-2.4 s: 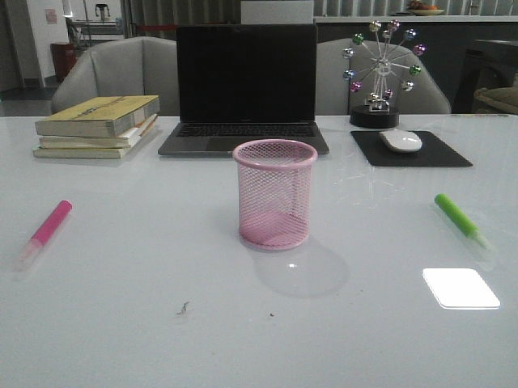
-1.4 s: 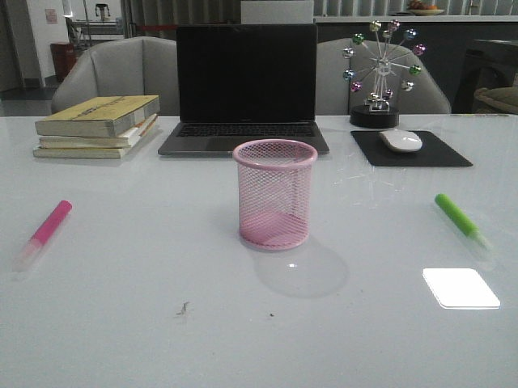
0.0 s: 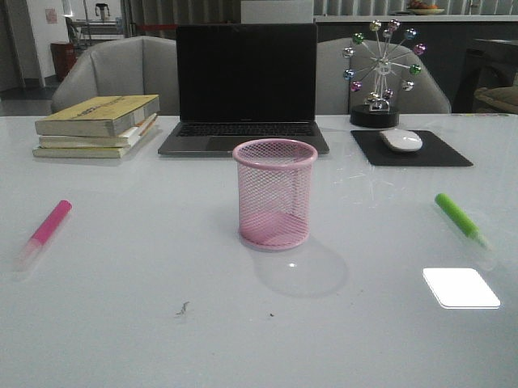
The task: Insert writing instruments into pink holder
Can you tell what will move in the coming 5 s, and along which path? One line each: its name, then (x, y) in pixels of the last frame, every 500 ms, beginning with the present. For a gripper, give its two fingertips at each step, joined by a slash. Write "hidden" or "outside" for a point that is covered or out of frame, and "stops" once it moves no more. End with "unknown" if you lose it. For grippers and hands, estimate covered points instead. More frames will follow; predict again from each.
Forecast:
green highlighter pen: (463, 221) (463, 221) (463, 221) (463, 221) (463, 221) (463, 221) (468, 222) (447, 195) (369, 82) (270, 68) (266, 120)
robot's right gripper: outside outside outside outside (460, 152)/(499, 153) (442, 196)/(478, 199) (436, 220)/(472, 222) (435, 215)/(457, 217) (362, 21)/(384, 23) (244, 30)/(266, 31) (242, 107)/(263, 106)

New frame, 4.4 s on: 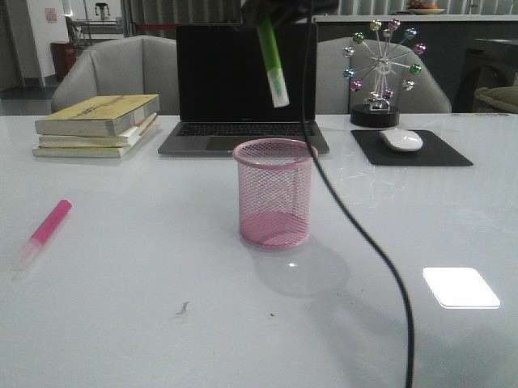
green highlighter pen: (271, 58) (267, 110) (270, 157) (277, 180) stops
pink highlighter pen: (44, 234) (44, 234) (44, 234) (44, 234) (44, 234) (44, 234) (44, 234) (44, 234) (44, 234) (44, 234) (46, 222)
robot's left gripper: outside outside outside outside outside outside outside outside/(38, 81) (37, 161)/(71, 162) (43, 204)/(76, 206) (47, 221)/(79, 223)
robot's right gripper: (256, 15)/(278, 17) (242, 103)/(264, 102) (240, 122)/(273, 120) (314, 5)/(355, 3) outside outside outside stops

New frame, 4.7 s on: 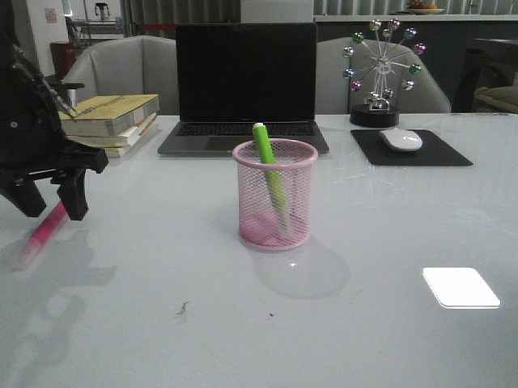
pink highlighter pen: (44, 234) (47, 215) (50, 197) (139, 103) (236, 52) (274, 110) (285, 162) (280, 178) stops
robot's left gripper: (45, 210)/(78, 212) (50, 221)/(77, 222) (63, 207)/(78, 208) (133, 39)/(148, 39) outside (297, 75)/(313, 75) (295, 78)/(319, 77) outside outside outside outside

